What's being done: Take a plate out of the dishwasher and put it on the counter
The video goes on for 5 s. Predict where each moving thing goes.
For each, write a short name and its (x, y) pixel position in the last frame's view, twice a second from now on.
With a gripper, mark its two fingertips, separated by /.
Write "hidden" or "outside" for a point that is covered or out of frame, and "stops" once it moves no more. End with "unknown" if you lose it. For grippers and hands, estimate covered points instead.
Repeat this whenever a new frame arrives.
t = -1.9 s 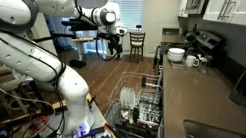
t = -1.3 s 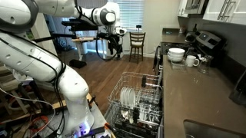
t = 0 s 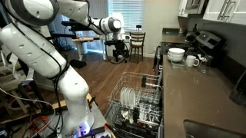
gripper: (126, 63)/(118, 62) (130, 70)/(122, 69) (130, 78)/(122, 76) (131, 79)/(122, 77) (134, 85)/(126, 83) (136, 91)/(129, 89) (135, 93)/(129, 91) (133, 93)/(131, 92) (134, 93)/(130, 92) (132, 92)/(131, 92) (131, 91)/(130, 90)

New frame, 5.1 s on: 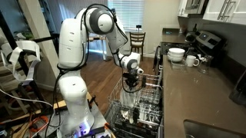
white plate: (131, 98) (132, 91) (135, 82) (140, 79) (142, 77) (146, 74) (150, 73) (152, 75) (154, 77) (159, 78) (163, 80)
gripper: (131, 90)/(130, 90) (131, 82)/(130, 82) (132, 73)/(132, 73) (136, 72)/(135, 72) (137, 70)/(136, 70) (140, 67)/(139, 67) (143, 66)/(142, 67) (144, 68)/(144, 68) (146, 71)/(146, 71) (151, 72)/(150, 73) (156, 74)/(155, 74)

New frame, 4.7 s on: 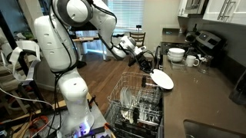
white plate: (161, 79) (164, 81) (166, 82) (169, 83) (174, 84) (178, 85) (178, 85) (177, 86) (177, 86) (179, 87) (181, 89)
gripper: (153, 73)/(153, 73) (157, 74)/(156, 75) (157, 76)/(156, 76) (160, 77)/(159, 78) (166, 79)/(165, 79) (169, 79)/(168, 79) (168, 80)/(167, 81) (168, 80)/(165, 82) (167, 81)/(164, 82) (168, 82)/(165, 83) (169, 82)/(165, 84)

